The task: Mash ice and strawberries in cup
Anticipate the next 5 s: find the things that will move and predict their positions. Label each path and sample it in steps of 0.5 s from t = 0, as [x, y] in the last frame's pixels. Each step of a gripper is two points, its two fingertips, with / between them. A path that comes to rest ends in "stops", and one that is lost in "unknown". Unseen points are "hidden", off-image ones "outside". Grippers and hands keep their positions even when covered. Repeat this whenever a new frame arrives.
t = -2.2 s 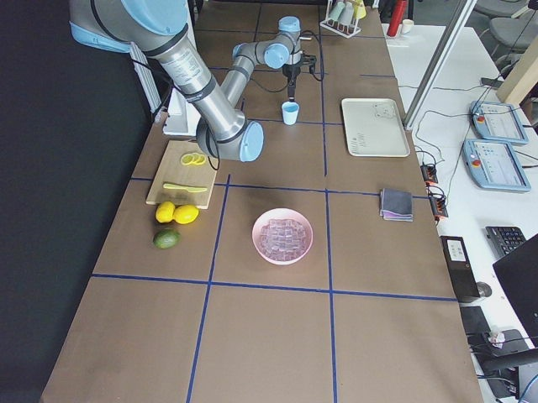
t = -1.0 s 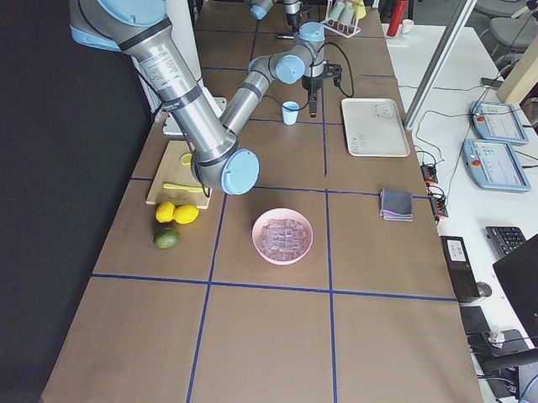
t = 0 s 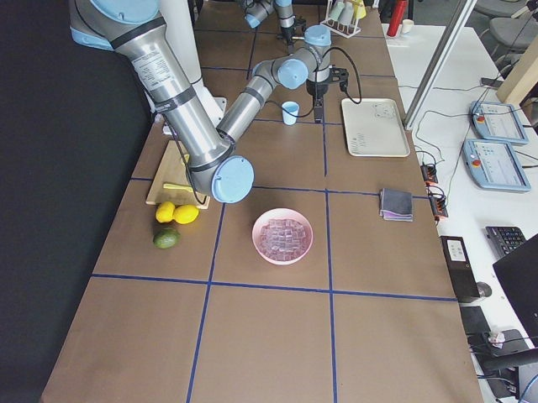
red strawberry: hidden hidden hidden hidden hidden [298, 60] [295, 72] [292, 85] [289, 94] [291, 100] hidden
robot's left gripper: [291, 50]/[291, 58] [290, 51]/[291, 59] [291, 54]/[291, 58] [289, 52]/[289, 54] [296, 48]/[296, 51] [302, 60]/[304, 63] [300, 76]/[302, 79] [295, 84]/[297, 87] [291, 93]/[293, 96] [293, 99]/[294, 103] [292, 99]/[295, 103]
robot's right gripper: [317, 106]/[318, 123] [317, 105]/[317, 122] [317, 105]/[318, 122] [319, 117]/[321, 135] [315, 158]/[320, 179] [309, 207]/[316, 233] [296, 232]/[304, 261] [292, 254]/[299, 284] stops

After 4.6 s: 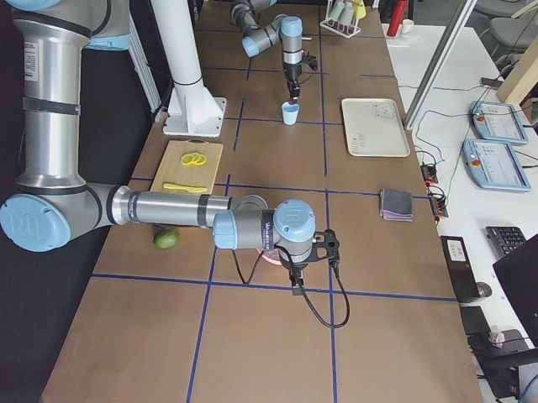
robot's left gripper: [293, 100]/[294, 103] [292, 97]/[295, 104] [291, 90]/[296, 98] [295, 65]/[296, 74] [300, 35]/[299, 45] [297, 14]/[295, 23] [294, 12]/[292, 20] [297, 20]/[296, 28] [299, 26]/[299, 34] [301, 30]/[301, 38] [301, 31]/[301, 39]

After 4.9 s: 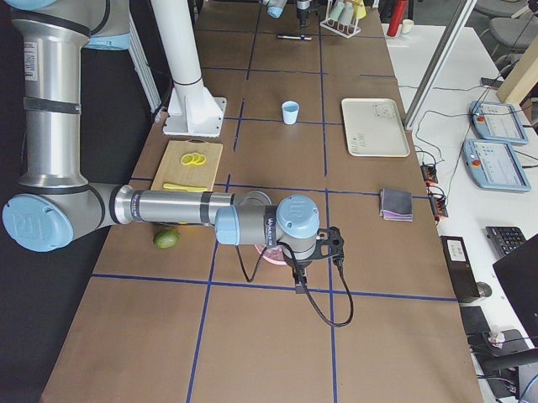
steel muddler with black tip: [294, 37] [294, 37] [294, 37] [294, 37] [294, 37] [294, 36] [296, 32] [305, 19] [312, 18] [319, 17] [321, 24]
robot's left gripper: [301, 31]/[301, 39] [301, 32]/[301, 39] [301, 32]/[301, 40] [300, 32]/[301, 40] [301, 33]/[301, 40] [302, 37]/[302, 40] [303, 34]/[303, 36] [316, 18]/[315, 19] outside outside/[334, 0] [333, 11]/[330, 12]
robot's right gripper: [297, 255]/[300, 286] [297, 256]/[300, 287] [297, 256]/[300, 287] [297, 255]/[300, 286] [297, 255]/[300, 286] [299, 254]/[302, 285] [300, 254]/[303, 284] [302, 249]/[306, 280] [302, 244]/[305, 275] [295, 250]/[296, 282] [295, 253]/[296, 284]

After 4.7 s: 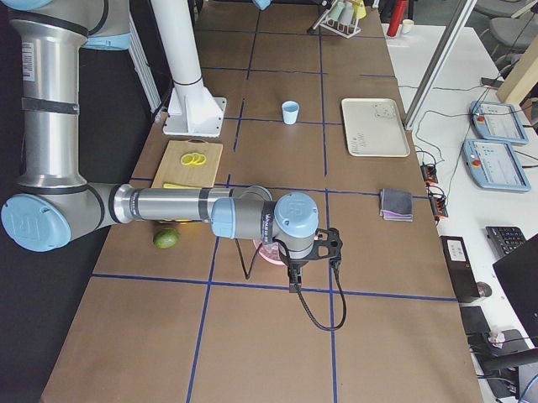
steel muddler with black tip: [323, 17] [320, 31] [317, 44] [313, 56] [306, 67] [299, 77] [297, 84] [298, 88] [297, 91] [296, 88] [295, 86]
robot's left gripper: [334, 5]/[332, 7] [330, 18]/[327, 19] [324, 35]/[321, 37] [322, 46]/[318, 49] [308, 61]/[305, 63] [304, 68]/[301, 70] [304, 72]/[301, 74] [305, 76]/[302, 79] [303, 81]/[300, 83] [301, 83]/[298, 85] [301, 78]/[298, 80]

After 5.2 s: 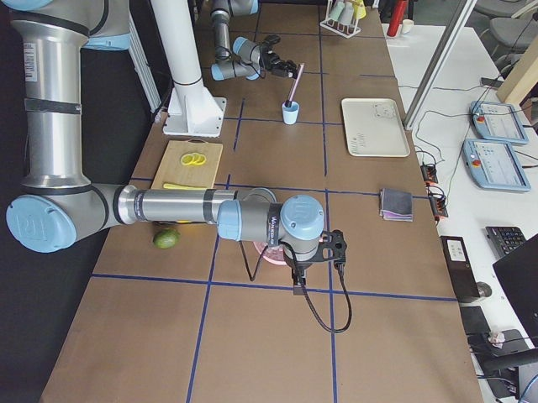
steel muddler with black tip: [295, 85] [305, 67] [315, 50] [321, 44] [320, 38] [306, 35] [300, 34] [297, 34] [294, 34] stops
robot's left gripper: [302, 75]/[299, 77] [307, 56]/[304, 58] [323, 38]/[320, 39] [339, 38]/[337, 39] [330, 36]/[330, 36] [313, 35]/[314, 36] [305, 31]/[305, 32] [298, 32]/[298, 34] stops
robot's right gripper: [297, 255]/[298, 286] [295, 259]/[295, 290] [297, 258]/[298, 289] [300, 254]/[301, 286] [302, 252]/[304, 283] [303, 250]/[305, 281] [303, 250]/[305, 281] stops

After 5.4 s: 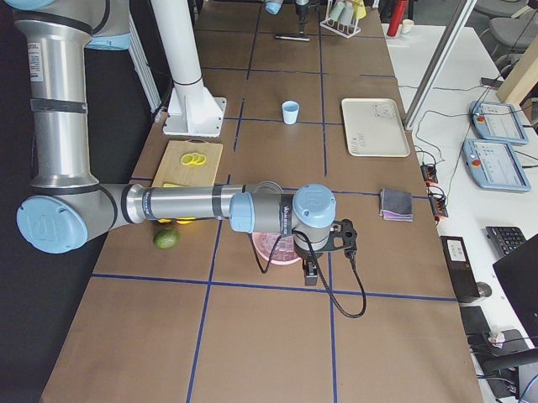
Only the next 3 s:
robot's left gripper: [301, 27]/[300, 35] [304, 11]/[302, 19] outside/[303, 1] outside stops

